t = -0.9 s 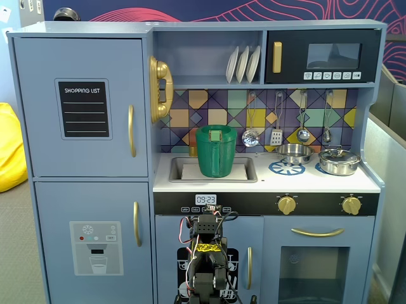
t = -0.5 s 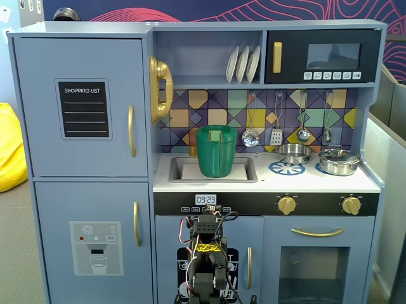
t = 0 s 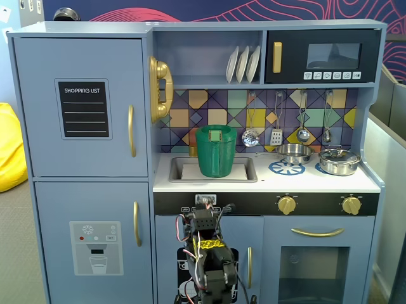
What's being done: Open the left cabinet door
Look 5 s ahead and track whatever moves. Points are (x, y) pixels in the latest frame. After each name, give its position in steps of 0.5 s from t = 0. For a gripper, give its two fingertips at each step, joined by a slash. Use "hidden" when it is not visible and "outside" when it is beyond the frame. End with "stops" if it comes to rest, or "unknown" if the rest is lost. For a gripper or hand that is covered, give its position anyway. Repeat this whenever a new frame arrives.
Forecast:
blue cabinet door with shopping list and gold handle: (83, 107) (83, 107) (83, 107) (83, 107) (81, 109) (77, 113) (75, 114) (75, 114) (69, 117) (62, 120) (60, 121)
gripper: (203, 259)/(203, 259) (175, 190)/(174, 190) (152, 149)/(151, 150) (138, 137)/(133, 139) (128, 133)/(122, 134) (98, 146)/(95, 149) (114, 152)/(111, 154) (156, 150)/(153, 151) (134, 152)/(132, 154) (107, 161)/(105, 163) (184, 200)/(184, 200)

